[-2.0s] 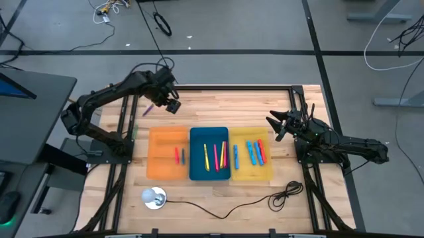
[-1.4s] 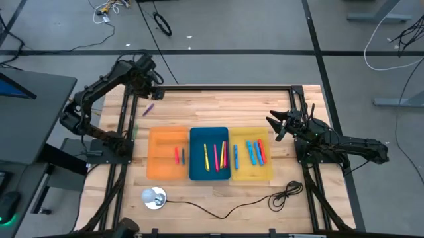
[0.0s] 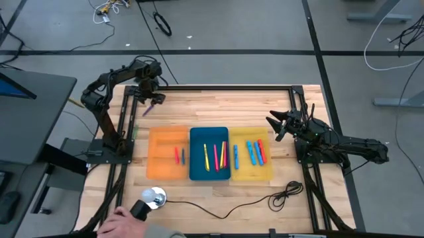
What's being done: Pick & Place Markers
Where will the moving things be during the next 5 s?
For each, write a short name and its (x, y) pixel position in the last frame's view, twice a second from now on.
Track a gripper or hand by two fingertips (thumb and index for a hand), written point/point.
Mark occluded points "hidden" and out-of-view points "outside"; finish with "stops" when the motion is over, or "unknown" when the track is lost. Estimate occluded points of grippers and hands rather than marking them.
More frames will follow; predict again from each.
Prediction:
human hand: (111, 237)/(97, 235) (125, 237)/(109, 233) (127, 237)/(112, 234) (130, 237)/(115, 235) (131, 237)/(116, 235) (130, 237)/(115, 235) (129, 237)/(115, 232) (128, 235)/(120, 221) (131, 230)/(122, 216) (134, 227)/(125, 214) (138, 223)/(130, 210)
robot's left gripper: (144, 104)/(153, 107) (145, 110)/(154, 113) (145, 110)/(152, 112) (145, 110)/(153, 112) (143, 112)/(151, 115) (144, 112)/(151, 115) (147, 107)/(154, 110) stops

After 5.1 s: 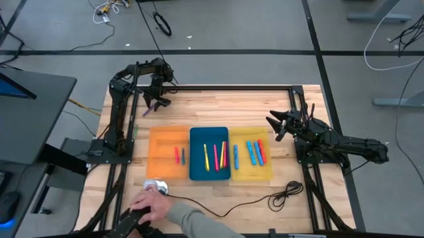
purple marker: (148, 110) (148, 114) (150, 116) (154, 111) (160, 105) (165, 100) hidden hidden hidden hidden hidden
human hand: (139, 223)/(131, 209) (144, 227)/(136, 213) (144, 227)/(137, 212) (146, 233)/(138, 218) (152, 237)/(142, 230) (151, 237)/(139, 236) outside outside outside outside outside
robot's left gripper: (149, 108)/(155, 112) (151, 112)/(154, 115) (152, 113)/(153, 114) (155, 108)/(157, 108) (163, 102)/(164, 103) (169, 103)/(168, 104) (176, 100)/(175, 101) (177, 116)/(175, 116) (174, 138)/(172, 138) (173, 150)/(171, 150) (171, 154)/(169, 154)

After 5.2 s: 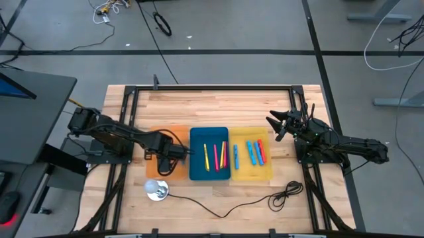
robot's left gripper: (171, 156)/(169, 156) (173, 159)/(170, 159) (176, 155)/(168, 157) (179, 141)/(171, 146) (178, 118)/(177, 127) (167, 107)/(174, 111) (164, 106)/(172, 107) (158, 107)/(166, 108) (146, 111)/(154, 111) (136, 117)/(145, 116) (134, 124)/(142, 124)

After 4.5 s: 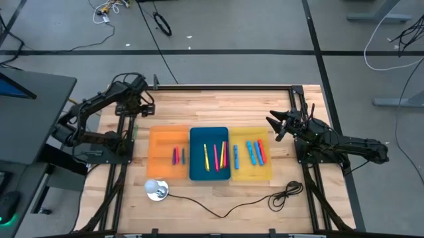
green marker: (134, 132) (134, 132) (134, 132) (137, 132) (139, 131) (142, 131) (142, 130) (141, 127) (138, 128) (142, 134) (146, 141)
human hand: outside outside (91, 237)/(81, 237) (94, 237)/(84, 236) (97, 237)/(87, 235) (99, 237)/(89, 234) (98, 237)/(87, 235) (94, 237)/(82, 235) (86, 237)/(76, 237) outside outside
robot's left gripper: (136, 117)/(145, 116) (134, 124)/(142, 124) (133, 127)/(142, 127) (134, 130)/(142, 130) (140, 130)/(147, 130) (143, 130)/(146, 130) (144, 130)/(145, 130) (143, 123)/(144, 123) (138, 125)/(139, 125) (142, 129)/(144, 129) (147, 137)/(149, 137)

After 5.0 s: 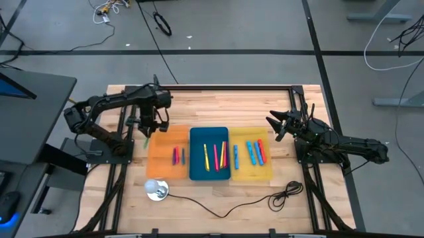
green marker: (146, 141) (159, 146) (164, 150) (165, 155) stops
robot's left gripper: (147, 137)/(149, 137) (160, 140)/(161, 140) (164, 144)/(166, 144) (167, 151)/(168, 151) (168, 153)/(169, 153) (166, 151)/(175, 151) (168, 138)/(179, 141) (172, 126)/(178, 134) (172, 124)/(176, 133) (170, 129)/(171, 139) (168, 127)/(169, 138)

